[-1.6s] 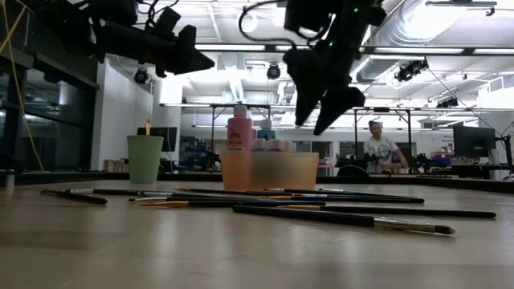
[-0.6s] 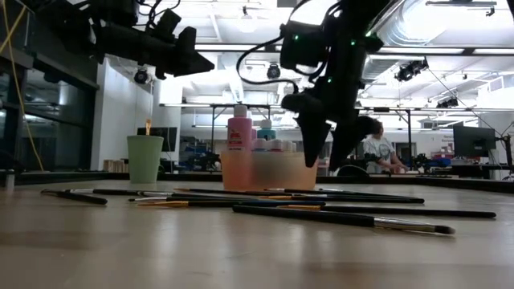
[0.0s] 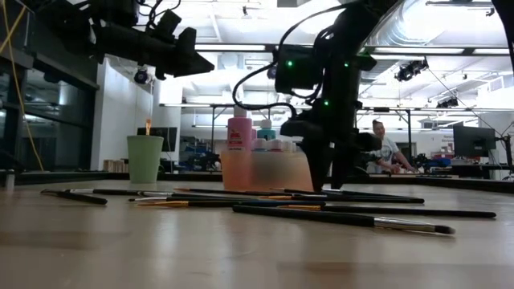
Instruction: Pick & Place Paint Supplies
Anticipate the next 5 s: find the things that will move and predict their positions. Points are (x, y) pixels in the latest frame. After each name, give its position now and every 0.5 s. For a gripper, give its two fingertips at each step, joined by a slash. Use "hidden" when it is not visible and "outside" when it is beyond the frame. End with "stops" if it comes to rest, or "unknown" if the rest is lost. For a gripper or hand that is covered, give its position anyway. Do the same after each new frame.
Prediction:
black paintbrush with silver ferrule: (368, 193) (371, 194) (375, 194) (378, 193) (378, 187) (355, 145) (293, 92) (244, 51) (235, 48) (225, 44) (224, 41)
robot's left gripper: (209, 70)/(213, 68) (209, 71)/(213, 69) (209, 71)/(213, 69) (209, 71)/(213, 69) (210, 71)/(214, 68) (213, 69)/(216, 67) (220, 61)/(222, 54) (224, 45)/(222, 29) (227, 36)/(224, 19) (226, 32)/(225, 25) (226, 29)/(226, 29)
robot's right gripper: (316, 192)/(332, 193) (318, 192)/(325, 193) (320, 193)/(323, 193) (322, 193)/(322, 193) (321, 177)/(321, 177) (302, 124)/(302, 124) (262, 57)/(262, 57) (235, 9)/(236, 9) outside stops

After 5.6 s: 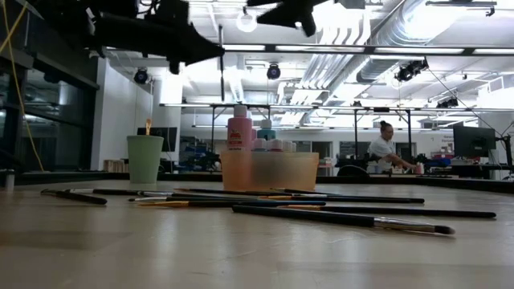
black paintbrush with silver ferrule: (222, 63) (182, 86) (162, 108) (160, 115) (158, 123) (152, 135) (146, 148) stops
robot's left gripper: (222, 52)/(223, 52) (185, 78)/(185, 78) (165, 100)/(166, 100) (160, 107)/(162, 107) (155, 108)/(166, 109) (151, 107)/(167, 109) (173, 82)/(187, 81) (186, 72)/(197, 67) (195, 70)/(203, 64) stops
robot's right gripper: (247, 3)/(256, 18) (295, 13)/(306, 22) (319, 44)/(332, 52) (327, 59)/(338, 70) (326, 57)/(336, 69) (325, 57)/(335, 69) (326, 55)/(332, 69) (335, 55)/(340, 74) (300, 86)/(314, 99) (278, 148)/(297, 157) (270, 161)/(289, 168)

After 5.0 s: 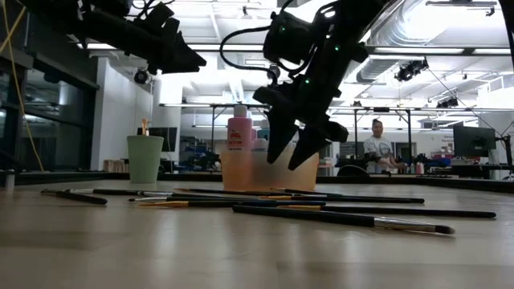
thin dark paintbrush: (316, 192) (316, 192) (316, 192) (316, 192) (316, 192) (316, 192) (316, 192) (316, 192) (317, 191) (317, 190) (314, 177)
robot's right gripper: (270, 161)/(289, 168) (268, 162)/(286, 166) (255, 144)/(274, 151) (267, 130)/(279, 137) (264, 172)/(280, 176) (262, 182)/(277, 181) (264, 192)/(275, 193) (268, 195)/(276, 195) (271, 195)/(276, 195) (273, 196)/(273, 196) (269, 170)/(269, 170)

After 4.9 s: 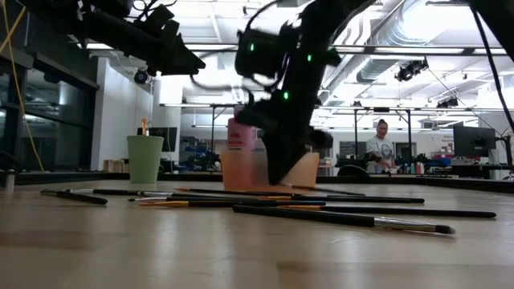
thin dark paintbrush: (317, 189) (277, 107) (239, 44) (213, 30) (200, 36) (201, 47) (201, 58) (184, 85) (163, 112) (149, 116) (145, 152)
robot's left gripper: (198, 72)/(204, 67) (200, 70)/(206, 63) (211, 38)/(207, 25) (212, 25)/(208, 10) (212, 25)/(208, 14) (210, 21)/(210, 20) (210, 44)/(210, 43) (183, 80)/(183, 80) (168, 99)/(168, 99) (154, 105)/(155, 105) (149, 104)/(159, 105)
robot's right gripper: (273, 182)/(273, 182) (245, 86)/(245, 86) (222, 8)/(222, 8) outside outside outside outside/(226, 8) (260, 17)/(271, 25) (277, 40)/(287, 48) (278, 43)/(288, 50) (277, 35)/(287, 43)

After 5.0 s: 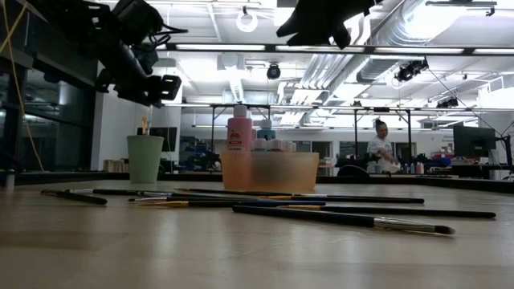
robot's left gripper: (149, 104)/(159, 105) (157, 87)/(168, 86) (168, 75)/(176, 72) (172, 59)/(178, 55) stops
robot's right gripper: (277, 35)/(287, 43) (302, 43)/(310, 52) (318, 37)/(318, 54) (302, 54)/(304, 70) (274, 70)/(279, 85) (297, 123)/(302, 136) (295, 164)/(302, 165) (298, 182)/(302, 182) (294, 184)/(298, 184) (297, 195)/(300, 194) (299, 195)/(301, 194)

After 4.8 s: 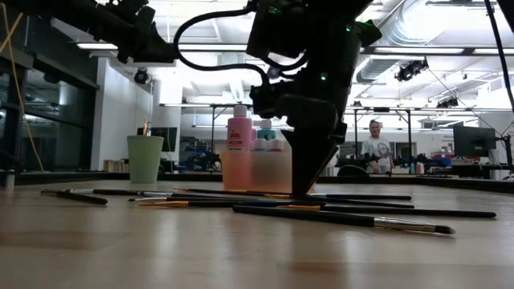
black paintbrush with silver ferrule: (353, 197) (352, 197) (352, 197) (352, 197) (352, 197) (352, 197) (352, 197) (352, 197) (352, 197) (361, 198) (365, 187)
robot's right gripper: (297, 195)/(299, 194) (302, 192)/(305, 192) (314, 184)/(315, 183) (315, 188)/(313, 186) (304, 192)/(300, 189) (304, 200)/(299, 197) (309, 203)/(305, 200) (313, 205)/(308, 202) (311, 216)/(306, 213) (308, 218)/(308, 218) (303, 194)/(303, 194)

